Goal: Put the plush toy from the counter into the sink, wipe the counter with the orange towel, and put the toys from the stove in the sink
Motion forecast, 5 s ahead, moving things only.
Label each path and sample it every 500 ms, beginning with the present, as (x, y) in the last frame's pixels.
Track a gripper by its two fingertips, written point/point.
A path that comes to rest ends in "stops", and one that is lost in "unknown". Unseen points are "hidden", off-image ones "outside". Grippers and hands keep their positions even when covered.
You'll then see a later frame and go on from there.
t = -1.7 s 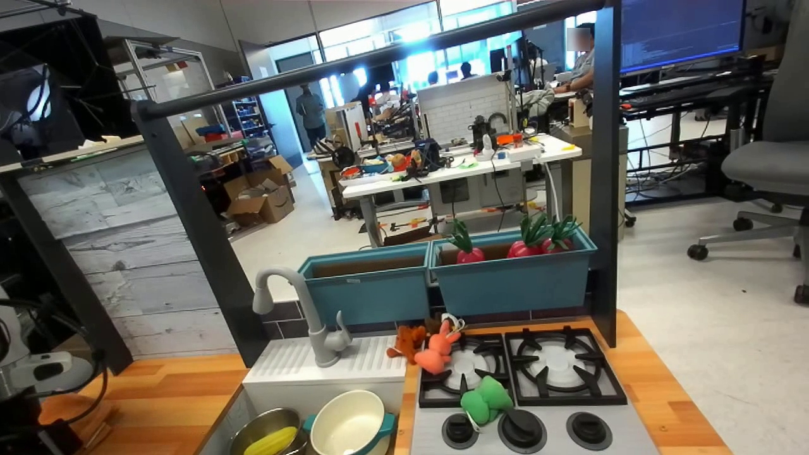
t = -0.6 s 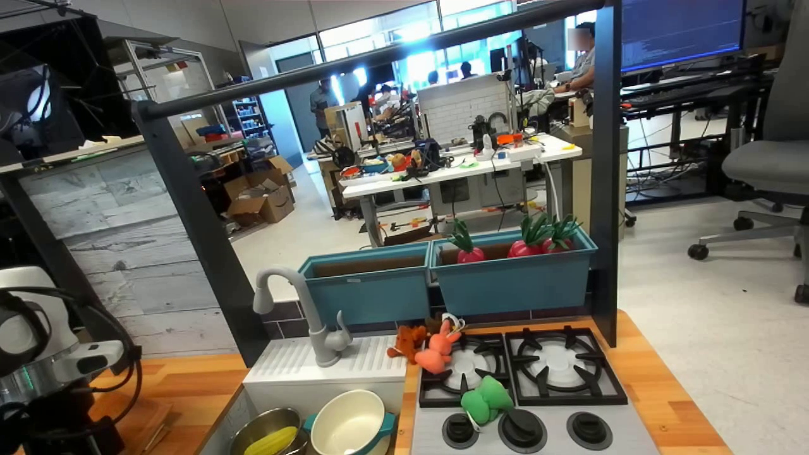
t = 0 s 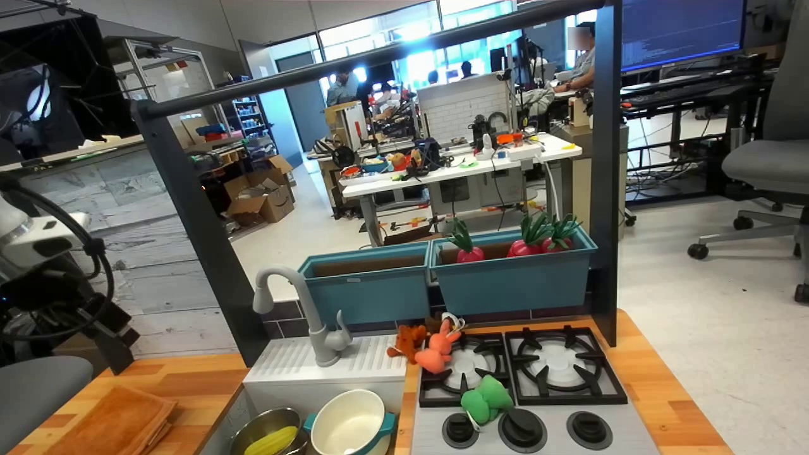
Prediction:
gripper: (132, 342)/(98, 335) (122, 334)/(91, 325) (210, 310)/(180, 310) (333, 316)/(300, 310) (330, 313)/(287, 317) (338, 314)/(283, 313) (345, 314)/(291, 314) (408, 339)/(357, 334) (415, 345)/(364, 339) (436, 352)/(392, 342) (444, 360)/(422, 354)

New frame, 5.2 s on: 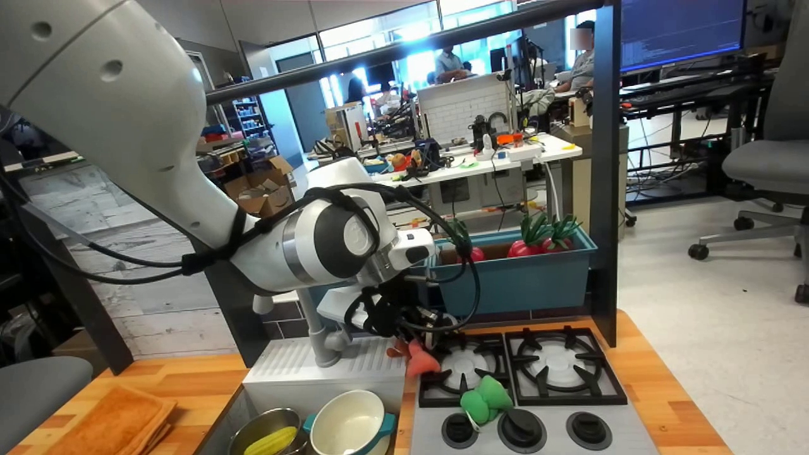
pink plush bunny: (423, 353) (389, 368) (355, 383) (337, 413) (343, 432) stops
orange-brown plush toy: (407, 343) (407, 343) (407, 343) (407, 343) (407, 343) (407, 343) (407, 343) (392, 344) (339, 368) (347, 414) (354, 429)
gripper: (434, 357)/(421, 354) (405, 356)/(399, 355) (344, 377)/(338, 374) (360, 392)/(334, 378) (410, 352)/(369, 337) (413, 362)/(390, 354) (415, 353)/(396, 346) (389, 361)/(384, 360) (337, 380)/(332, 379) (342, 406)/(321, 398) (347, 406)/(319, 396)

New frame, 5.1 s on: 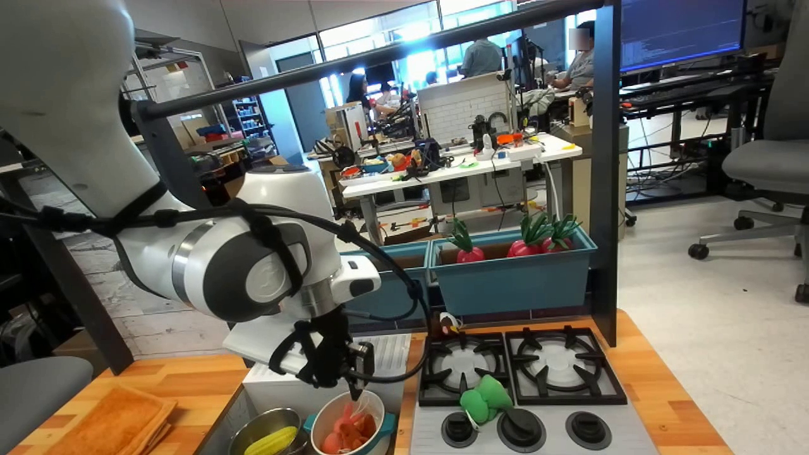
empty teal planter box: (367, 286) (367, 286) (367, 286) (367, 286) hidden hidden hidden (319, 291) stops
gripper: (355, 396)/(321, 385) (434, 296)/(388, 282) (458, 306)/(411, 292) (468, 342)/(423, 328) (463, 331)/(421, 322) (457, 338)/(433, 335) (433, 332)/(426, 331) (363, 310)/(357, 310) (266, 387)/(259, 387) (237, 429)/(229, 428) (248, 431)/(230, 429)

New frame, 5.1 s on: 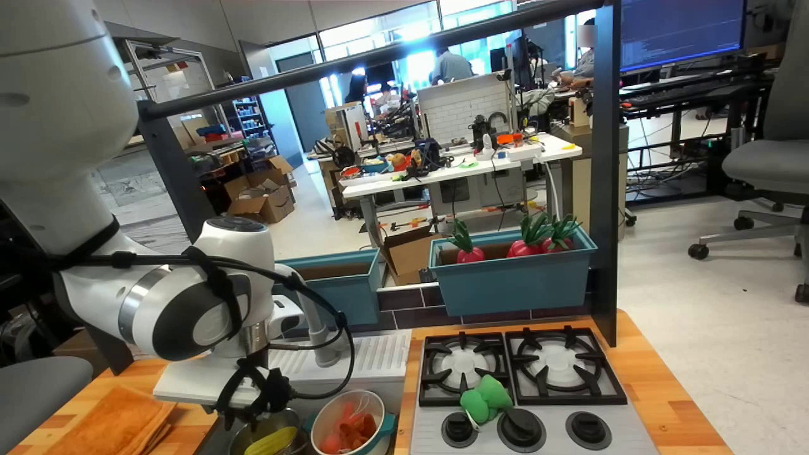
green plush toy: (485, 399) (485, 399) (485, 399) (485, 399) (485, 399) (485, 399) (479, 396) (466, 379) (461, 373) stops
gripper: (253, 429)/(231, 427) (271, 425)/(230, 422) (348, 354)/(298, 345) (474, 356)/(416, 335) (488, 374)/(430, 353) (502, 410)/(455, 389) (482, 389)/(469, 383) (474, 378)/(467, 375) (376, 313)/(375, 313) (339, 316)/(321, 311) (423, 349)/(380, 335)

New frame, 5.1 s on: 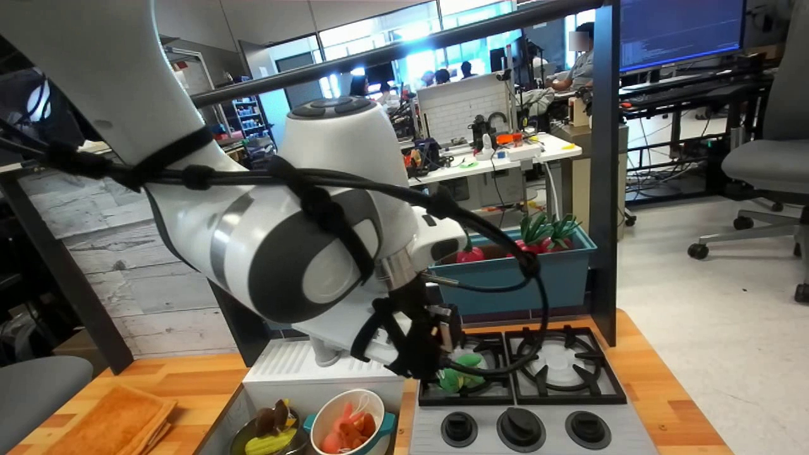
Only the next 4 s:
green plush toy: (461, 373) (461, 373) (461, 373) hidden hidden (310, 385) (312, 402) (311, 410) (311, 411)
gripper: (438, 353)/(390, 338) (467, 385)/(415, 362) (467, 389)/(426, 367) (460, 370)/(446, 362) (390, 346)/(383, 343) (310, 386)/(302, 383) (314, 393)/(295, 386) (325, 393)/(287, 380) (314, 322)/(259, 318)

